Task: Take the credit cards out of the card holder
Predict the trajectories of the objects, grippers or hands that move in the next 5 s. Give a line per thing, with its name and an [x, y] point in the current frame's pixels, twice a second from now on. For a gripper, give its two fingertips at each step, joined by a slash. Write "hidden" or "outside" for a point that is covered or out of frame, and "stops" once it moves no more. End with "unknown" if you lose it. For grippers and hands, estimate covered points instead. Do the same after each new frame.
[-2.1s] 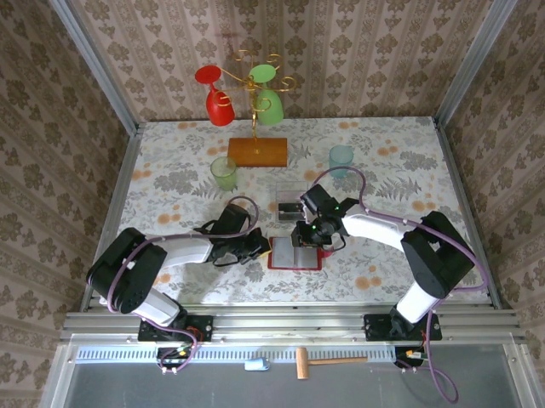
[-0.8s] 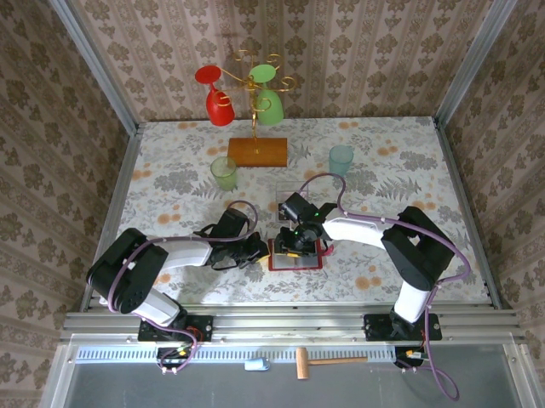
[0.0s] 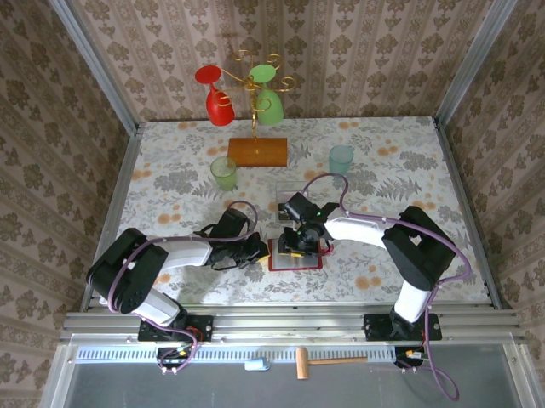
robot's left gripper: [268, 254]/[269, 254] [268, 254]/[268, 254] [276, 249]/[278, 248] [276, 252]/[279, 250] [278, 252]/[282, 249] [278, 252]/[283, 248] [277, 252]/[284, 247] [282, 250]/[287, 247] [283, 250]/[287, 247] [284, 249]/[288, 246] [292, 243]/[295, 240]
robot's right gripper: [283, 251]/[292, 253] [286, 251]/[295, 253] [287, 250]/[295, 252] [287, 249]/[295, 252] [287, 248]/[295, 252] [288, 247]/[295, 251] [289, 246]/[296, 250] [290, 246]/[296, 250] [291, 243]/[298, 247] [302, 237]/[309, 241] [314, 232]/[322, 237]

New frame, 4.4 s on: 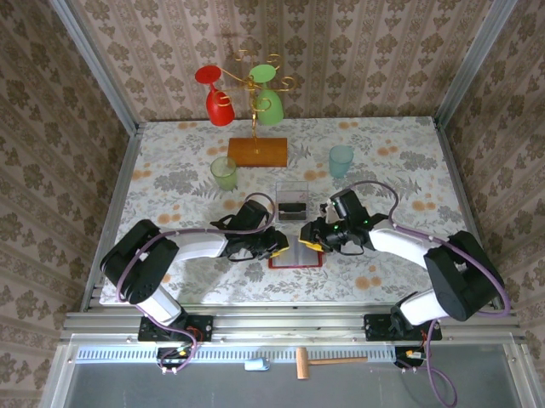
robot's left gripper: [284, 249]/[288, 246] [291, 243]/[294, 241] [300, 242]/[305, 239] [301, 242]/[311, 236] [302, 240]/[312, 234] [292, 242]/[302, 235] [283, 246]/[291, 240] [280, 250]/[286, 246] [278, 252]/[281, 250] stops
robot's right gripper: [300, 239]/[307, 243] [313, 232]/[320, 237] [322, 229]/[329, 234] [324, 230]/[331, 235] [324, 231]/[331, 236] [318, 236]/[326, 240] [302, 242]/[309, 246] [293, 245]/[299, 248] [289, 246]/[295, 249] stops

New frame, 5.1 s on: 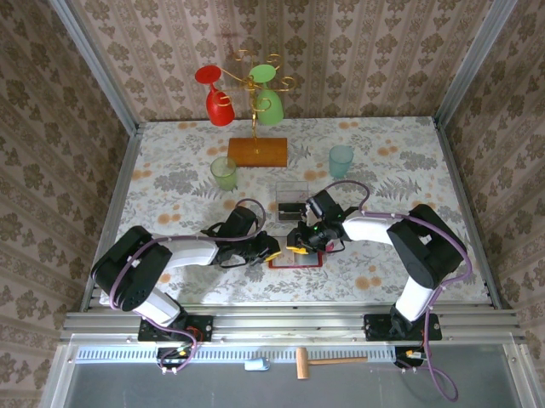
robot's left gripper: [277, 253]/[280, 250] [277, 252]/[280, 250] [276, 254]/[279, 251] [274, 256]/[277, 254] [265, 247]/[268, 245] [266, 252]/[268, 251] [267, 254]/[268, 253] [267, 254]/[268, 254] [267, 254]/[268, 254] [267, 252]/[268, 251] [273, 252]/[274, 252]

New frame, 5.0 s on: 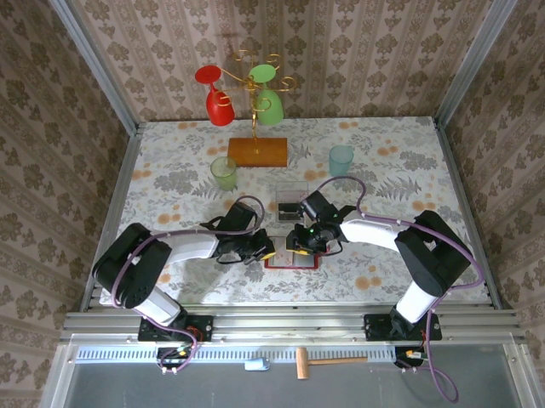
pale pink credit card: [284, 252] [284, 252] [284, 252] [285, 252] [286, 252] [286, 252] [286, 252] [285, 252] [288, 253] [293, 253] [297, 253]
robot's right gripper: [289, 248]/[296, 250] [286, 249]/[293, 252] [286, 251]/[292, 253] [287, 249]/[293, 252] [291, 245]/[297, 248] [291, 246]/[296, 248] [290, 247]/[293, 248] [290, 248]/[292, 249] [291, 249]/[292, 250] [296, 247]/[296, 247] [306, 249]/[306, 249]

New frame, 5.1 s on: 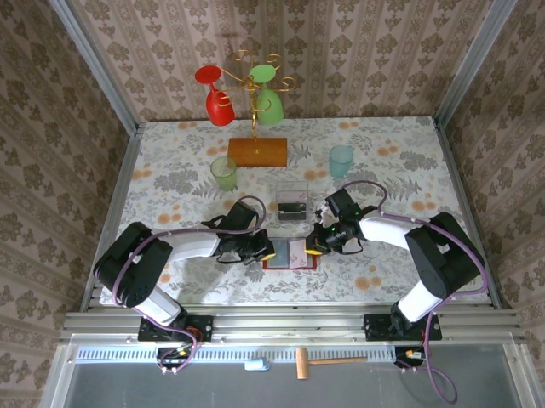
pale pink credit card: [298, 253] [298, 252] [297, 251] [298, 251] [302, 247] [308, 237] [306, 219] [298, 204] [296, 199] [294, 194] [294, 194]
robot's left gripper: [273, 253]/[273, 253] [273, 253]/[273, 253] [273, 253]/[273, 253] [273, 253]/[274, 253] [268, 246]/[268, 246] [255, 242]/[255, 241] [251, 241]/[253, 240] [244, 240]/[245, 239] [240, 237]/[242, 236] [241, 245]/[242, 244] [244, 246]/[247, 244]
robot's right gripper: [306, 250]/[306, 250] [304, 246]/[305, 247] [300, 246]/[302, 247] [301, 247]/[302, 247] [305, 241]/[305, 241] [311, 235]/[311, 235] [307, 216]/[307, 216] [297, 195]/[297, 195] [292, 188]/[292, 188] [294, 190]/[294, 190] [294, 195]/[294, 195]

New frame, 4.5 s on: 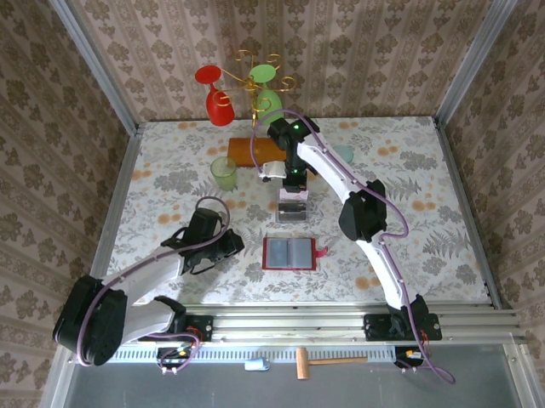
robot's left gripper: [241, 246]/[242, 245] [244, 245]/[247, 244] [245, 242]/[248, 241] [246, 238]/[249, 236] [256, 242]/[258, 241] [265, 249]/[266, 248] [266, 251]/[266, 251] stops
robot's right gripper: [294, 190]/[294, 190] [294, 195]/[294, 195] [293, 193]/[293, 189] [295, 193]/[297, 189] [297, 203]/[300, 200] [291, 216]/[295, 216] [290, 227]/[295, 228] [286, 235]/[293, 236] [281, 243]/[289, 245] [277, 250]/[285, 252] [277, 250]/[285, 252]

